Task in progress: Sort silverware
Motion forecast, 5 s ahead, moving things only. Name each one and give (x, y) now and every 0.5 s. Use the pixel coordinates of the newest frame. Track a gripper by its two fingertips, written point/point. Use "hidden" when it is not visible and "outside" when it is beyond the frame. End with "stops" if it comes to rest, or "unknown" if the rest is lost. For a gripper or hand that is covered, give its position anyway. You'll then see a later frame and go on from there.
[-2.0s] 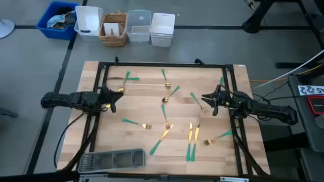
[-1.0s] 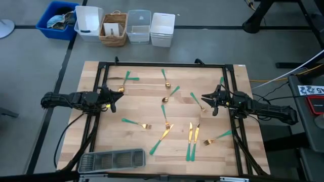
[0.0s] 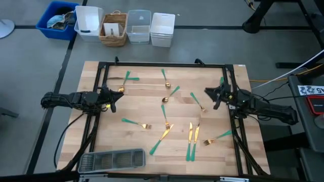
large gold spoon with green handle: (219, 89) (219, 89) (219, 89) (219, 89) (219, 89) (219, 89) (221, 90) (223, 92) (209, 90) (180, 79) (159, 76)
robot's right gripper: (204, 90)/(205, 88) (215, 84)/(217, 83) (213, 86)/(216, 86) (217, 87)/(220, 87) (219, 87)/(222, 87) (220, 88)/(222, 88) (221, 91)/(221, 91) (222, 92)/(222, 92) (209, 92)/(210, 92) (178, 78)/(178, 78) (155, 72)/(155, 72)

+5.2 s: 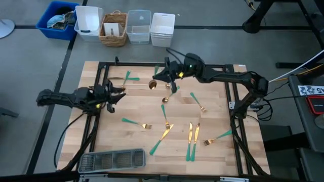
large gold spoon with green handle: (154, 79) (151, 86) (152, 87) (153, 87) (154, 88) (154, 88) (154, 88) (153, 89) (150, 91) (147, 99) (143, 110)
robot's left gripper: (126, 90)/(127, 94) (136, 89)/(137, 95) (147, 87)/(149, 93) (149, 91)/(150, 96) (149, 92)/(150, 98) (149, 92)/(150, 97) (149, 94)/(149, 94) (144, 90)/(144, 90) (137, 87)/(137, 87) (135, 86)/(135, 86) (133, 96)/(133, 96)
robot's right gripper: (152, 78)/(152, 78) (149, 85)/(149, 85) (149, 87)/(149, 87) (149, 88)/(149, 88) (149, 89)/(149, 89) (149, 89)/(149, 89) (149, 90)/(149, 90) (149, 90)/(149, 89) (150, 90)/(150, 90) (150, 86)/(150, 85) (159, 81)/(159, 80)

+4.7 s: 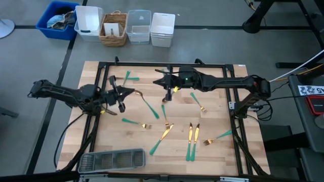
large gold spoon with green handle: (147, 104) (140, 115) (128, 131) (129, 138) (132, 143) (136, 147) (140, 150) stops
robot's left gripper: (135, 91)/(135, 91) (132, 101)/(132, 101) (124, 118)/(124, 118) (126, 124)/(126, 124) (130, 132)/(130, 132) (136, 138)/(136, 138) (139, 132)/(138, 133) (134, 100)/(135, 101) (131, 92)/(132, 93) stops
robot's right gripper: (153, 82)/(153, 82) (161, 82)/(161, 82) (163, 90)/(163, 90) (163, 90)/(163, 90) (163, 90)/(163, 90) (163, 90)/(163, 90) (165, 91)/(165, 91) (165, 91)/(165, 87) (168, 90)/(168, 86) (168, 90)/(168, 87) (169, 87)/(169, 84)

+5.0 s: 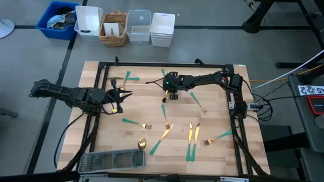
small gold spoon with green handle: (166, 79) (164, 79) (164, 92) (166, 112) (166, 137) (163, 148) (159, 148) (155, 148) (152, 148) stops
robot's left gripper: (132, 92)/(133, 93) (132, 92)/(133, 93) (132, 92)/(133, 93) (132, 92)/(133, 93) (132, 92)/(133, 93) (133, 92)/(133, 93) (137, 105)/(137, 107) (140, 108)/(140, 109) stops
robot's right gripper: (169, 87)/(169, 84) (169, 86)/(169, 85) (166, 97)/(166, 97) (166, 117)/(165, 117) (168, 145)/(168, 145) (162, 154)/(162, 153) (159, 154)/(159, 154) (155, 155)/(155, 155) (153, 152)/(153, 151) stops

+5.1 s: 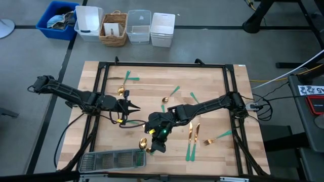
small gold spoon with green handle: (150, 149) (146, 153) (141, 156) (139, 159) stops
robot's left gripper: (141, 109)/(140, 110) (141, 109)/(140, 110) (141, 109)/(140, 110) (140, 105)/(140, 107) (135, 85)/(136, 86) (126, 81)/(127, 81) (124, 77)/(125, 78) (132, 85)/(132, 85) stops
robot's right gripper: (151, 153)/(151, 152) (149, 150)/(149, 149) (149, 151)/(149, 148) (159, 145)/(159, 141) (171, 118)/(170, 114) (178, 99)/(177, 95) (185, 98)/(185, 94) (181, 96)/(181, 93) (167, 102)/(166, 98) (165, 104)/(165, 99) (165, 103)/(164, 98)

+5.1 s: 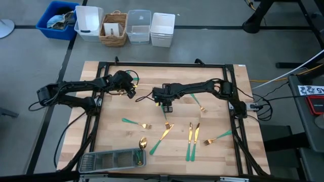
small gold spoon with green handle: hidden hidden (173, 98) (172, 97) (173, 96) (174, 96) (175, 97) (177, 98) (180, 100) stops
robot's right gripper: (165, 102)/(165, 98) (164, 100)/(164, 98) (163, 100)/(163, 98) (164, 99)/(164, 99) (165, 99)/(165, 98) (166, 99)/(166, 99) (167, 103)/(167, 102) (168, 105)/(167, 103) (170, 106)/(170, 102) (173, 106)/(173, 103) (174, 102)/(174, 99)

